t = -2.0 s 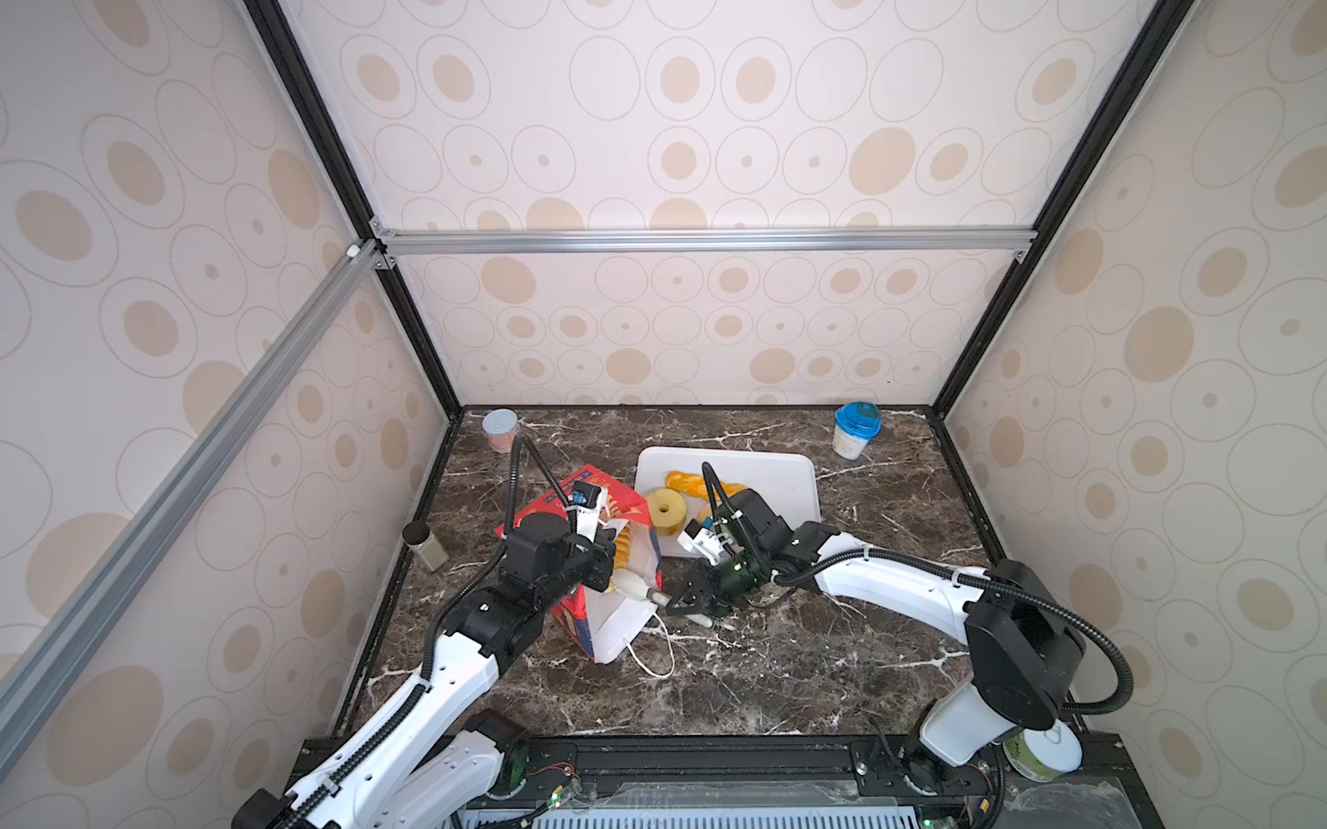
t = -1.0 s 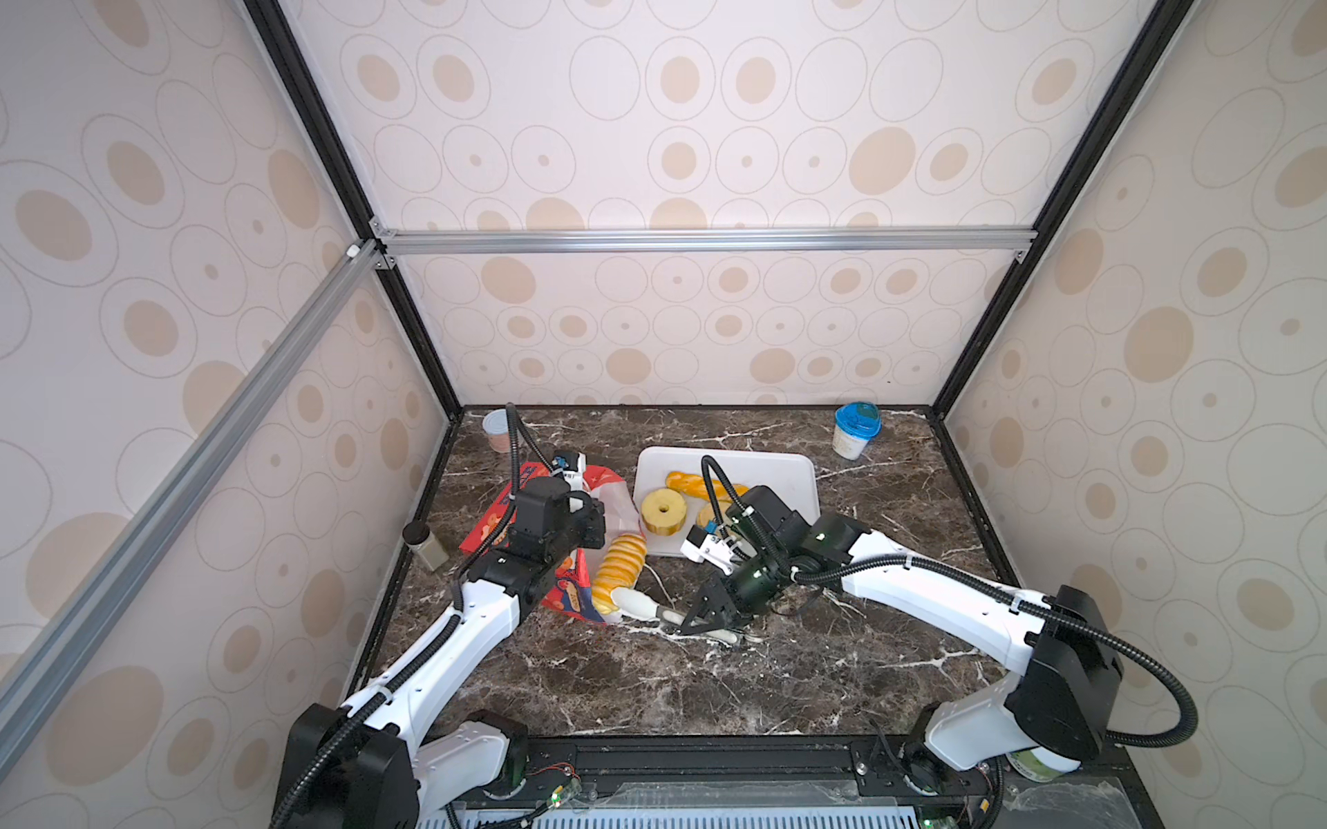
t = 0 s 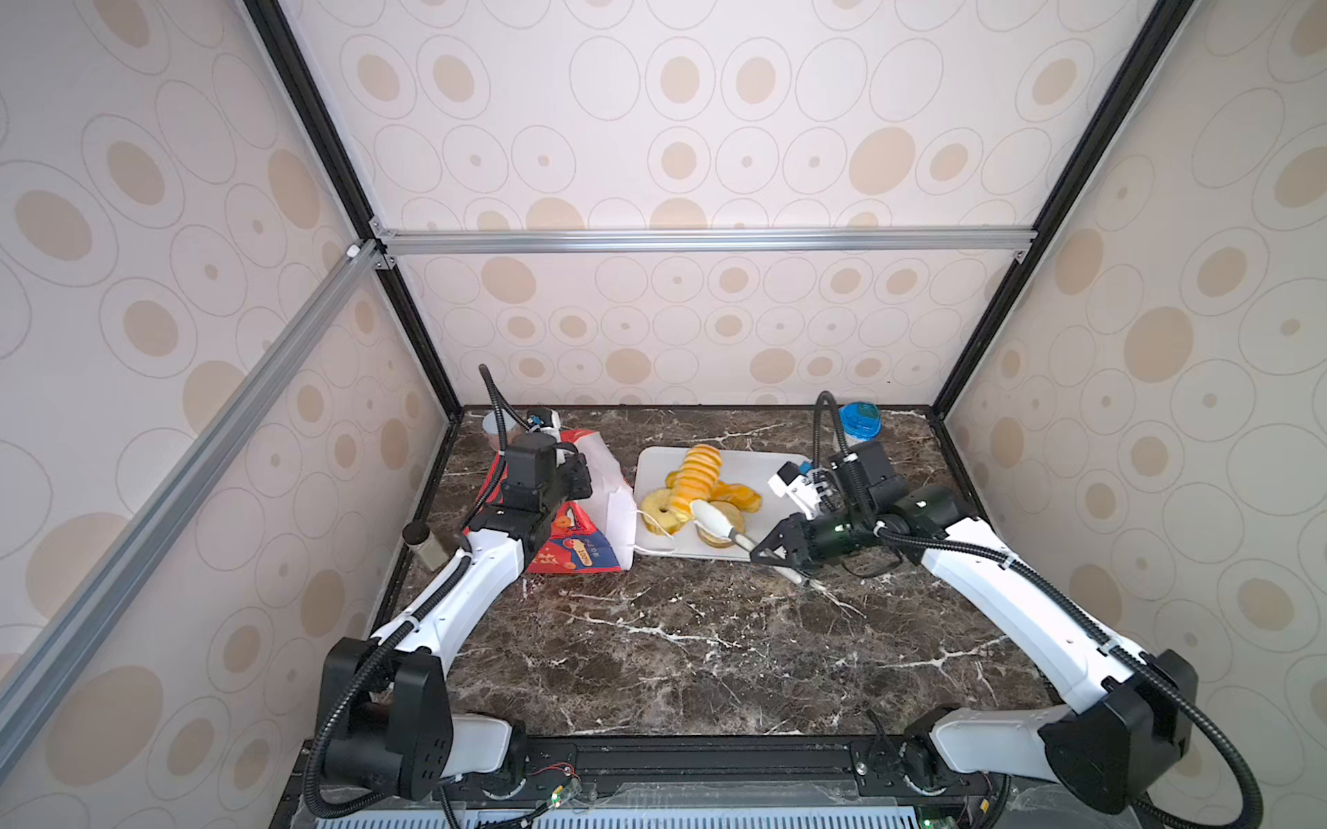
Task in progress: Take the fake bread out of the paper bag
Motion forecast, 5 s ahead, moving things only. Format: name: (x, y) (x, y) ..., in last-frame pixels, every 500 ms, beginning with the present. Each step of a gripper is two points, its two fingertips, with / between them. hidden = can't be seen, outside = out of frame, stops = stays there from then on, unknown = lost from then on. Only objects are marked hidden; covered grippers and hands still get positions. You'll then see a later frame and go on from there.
red paper bag: (560, 508) (564, 514) (563, 528) (570, 539) (575, 552) (578, 565) (578, 569) (570, 564) (562, 567) (570, 571) (582, 570)
white-tipped tongs: (749, 545) (815, 528) (818, 533) (817, 534) (792, 552) (714, 596) (650, 609) (610, 597) (589, 602) (613, 611) (653, 616)
ridged spiral bread: (695, 481) (786, 477) (787, 488) stops
robot's left gripper: (573, 459)/(574, 458) (563, 471)/(564, 471) (566, 479)/(567, 479) (580, 489)/(581, 489) (584, 516)/(585, 516) (596, 538)/(597, 539) (603, 537)/(604, 537) (604, 534)/(605, 534) (600, 542)/(601, 542) (603, 548)/(604, 548) (615, 556)/(616, 557)
robot's right gripper: (749, 559)/(755, 559) (811, 537)/(817, 542) (815, 547)/(821, 552) (811, 548)/(823, 555) (813, 548)/(826, 555) (716, 636)/(726, 635) (641, 615)/(653, 614) (610, 607)/(626, 603) (594, 622)/(605, 618) (636, 633)/(643, 630) (658, 625)/(666, 622)

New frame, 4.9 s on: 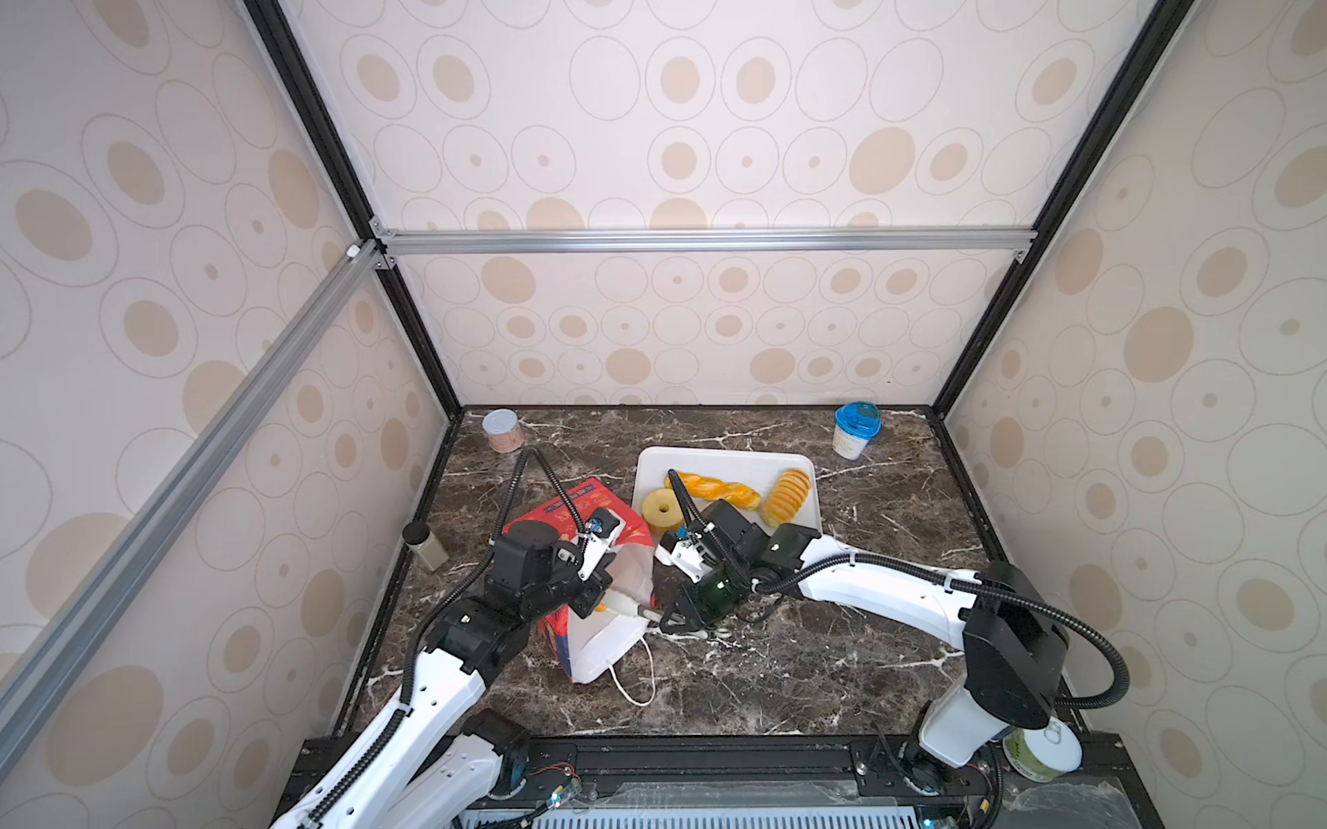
red paper bag: (583, 572) (578, 564) (556, 549) (536, 534) (546, 528) (554, 529) (563, 532) (582, 542) (588, 548) (582, 545) (574, 539)
white-tipped tongs: (651, 616) (659, 620) (709, 609) (778, 580) (811, 571) (810, 573) (807, 573) (722, 582) (656, 585) (634, 564) (616, 553)
yellow croissant: hidden (585, 591) (629, 568) (711, 521) (760, 508) (755, 518) stops
robot's left gripper: (613, 555)/(614, 556) (612, 541)/(613, 542) (585, 505)/(586, 505) (561, 491)/(562, 491) (573, 486)/(574, 486) (578, 487)/(579, 487) (585, 490)/(586, 491) (598, 507)/(599, 508) (608, 516)/(609, 516) (615, 517)/(616, 517) (620, 524)/(620, 525)
robot's right gripper: (658, 627)/(665, 624) (665, 632)/(671, 628) (717, 623)/(722, 622) (787, 585)/(792, 587) (806, 569)/(811, 573) (799, 582)/(808, 591) (811, 580)/(822, 588) (727, 600)/(733, 602) (659, 598)/(671, 603) (634, 570)/(652, 572) (619, 559)/(638, 561)

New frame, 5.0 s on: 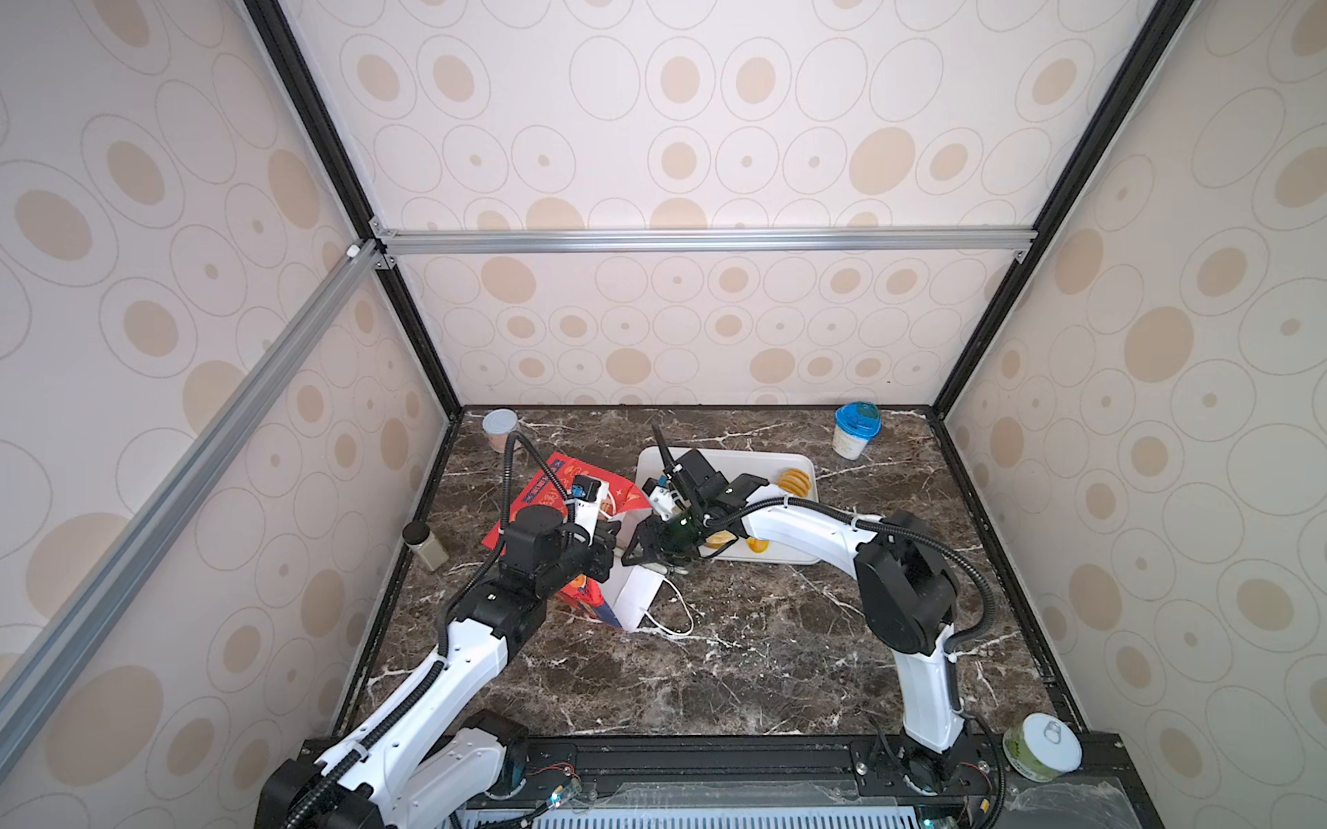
red paper bag: (574, 539) (554, 545) (566, 558) (562, 546) (552, 542) (534, 537) stops
white-tipped tongs: (616, 553) (585, 551) (618, 568) (653, 581) (666, 583) (692, 573) (761, 531) (798, 503) (798, 480) stops
oval bread roll: hidden hidden hidden hidden (600, 560) (623, 543) (697, 486) (751, 467) (752, 454) (768, 453) (762, 463)
robot's left gripper: (620, 524)/(620, 525) (611, 532)/(612, 533) (607, 533)/(608, 533) (599, 523)/(600, 523) (586, 515)/(587, 515) (565, 506)/(566, 506) (548, 496)/(549, 496) (546, 494)/(547, 494) (549, 504)/(550, 504) stops
robot's right gripper: (619, 559)/(638, 561) (601, 556)/(613, 558) (624, 576)/(632, 577) (651, 591)/(659, 591) (668, 597)/(676, 597) (691, 588)/(697, 587) (760, 539)/(766, 541) (794, 517)/(803, 519) (789, 492)/(798, 493) (803, 488)/(813, 488) (797, 493)/(811, 494)

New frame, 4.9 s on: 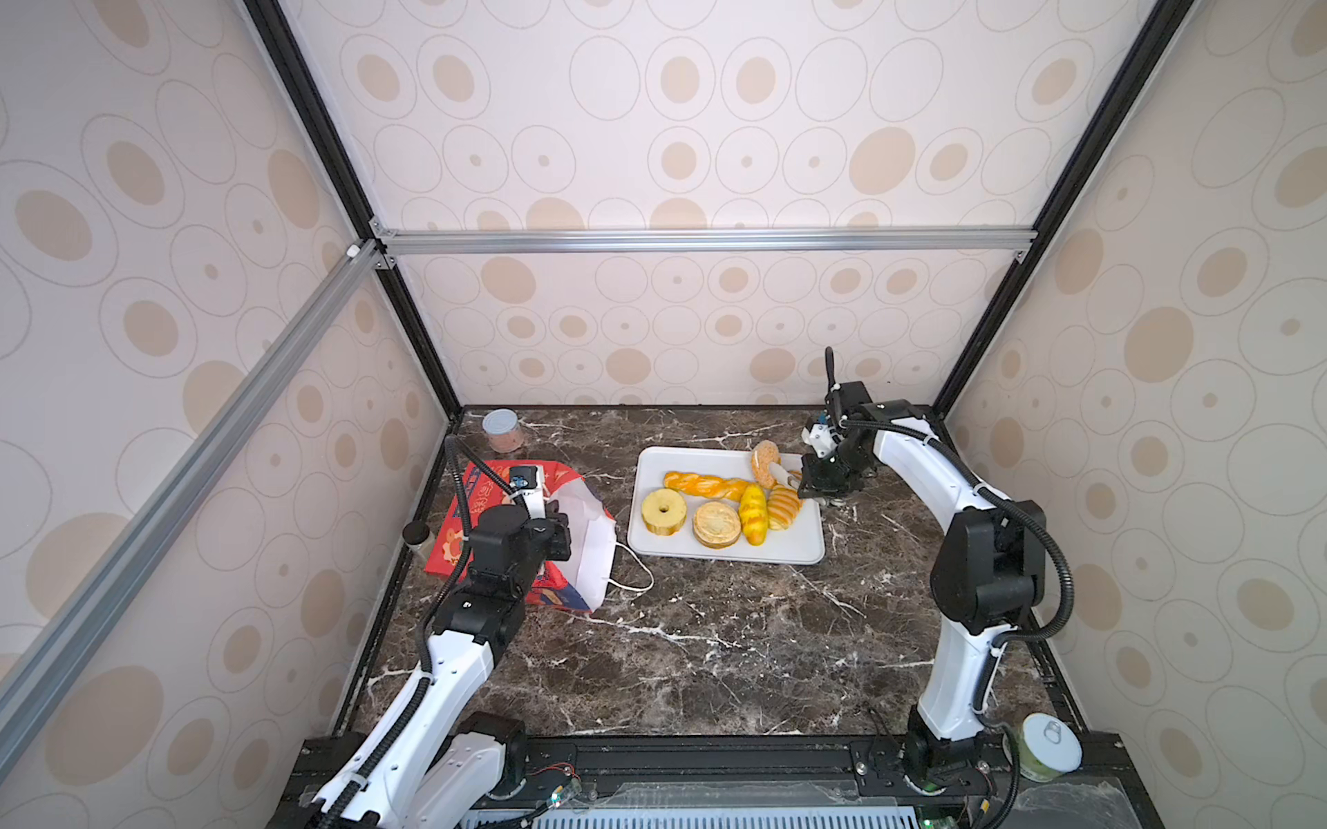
red paper bag: (525, 533) (527, 533) (541, 526) (588, 469) (596, 446) (597, 446) (597, 449) (595, 451) (588, 452) stops
white-tipped tongs: (809, 479) (809, 489) (817, 497) (872, 524) (869, 536) (857, 542) stops
robot's left gripper: (554, 503)/(555, 503) (556, 503)/(557, 503) (560, 494)/(561, 494) (566, 415)/(567, 415) (573, 390)/(574, 390) (569, 397)/(570, 396) (567, 398)/(568, 397) (563, 402)/(566, 400) (546, 405)/(558, 395) (530, 407)/(545, 394) (538, 417)/(549, 405)
robot's right gripper: (800, 493)/(809, 493) (801, 497)/(819, 497) (812, 502)/(831, 503) (865, 533)/(880, 538) (860, 549)/(875, 553) (850, 552)/(883, 562) (852, 529)/(900, 543) (847, 529)/(895, 544) (830, 527)/(877, 539) (811, 512)/(856, 524) (798, 507)/(843, 519)

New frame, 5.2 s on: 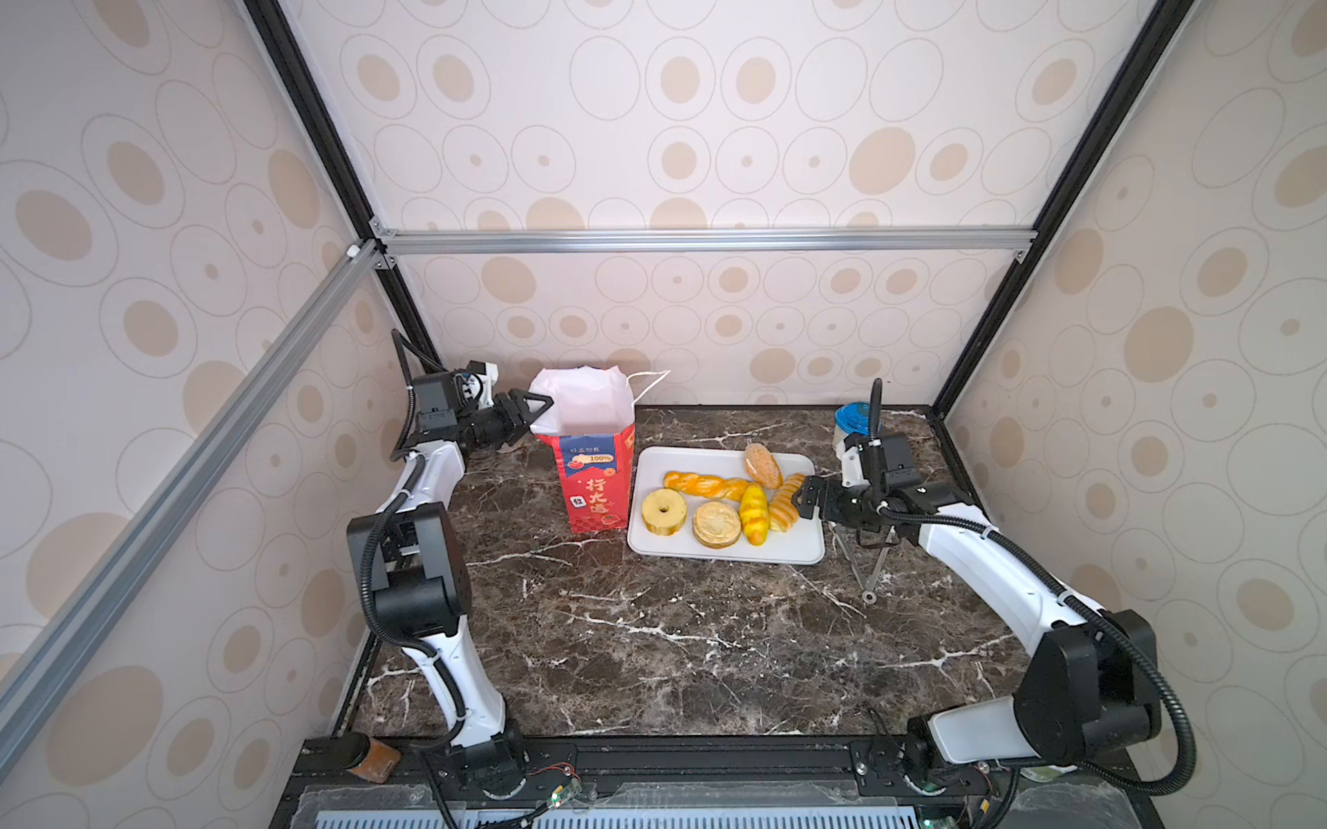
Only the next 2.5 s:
robot's left gripper: (538, 414)/(550, 400) (509, 397)/(538, 378) (458, 446)/(512, 429) (495, 547)/(552, 538) (484, 555)/(539, 544) (479, 531)/(533, 518)
robot's right gripper: (794, 497)/(839, 507) (787, 498)/(833, 505) (802, 483)/(851, 485) (825, 500)/(881, 492) (852, 519)/(907, 520) (849, 518)/(900, 520)

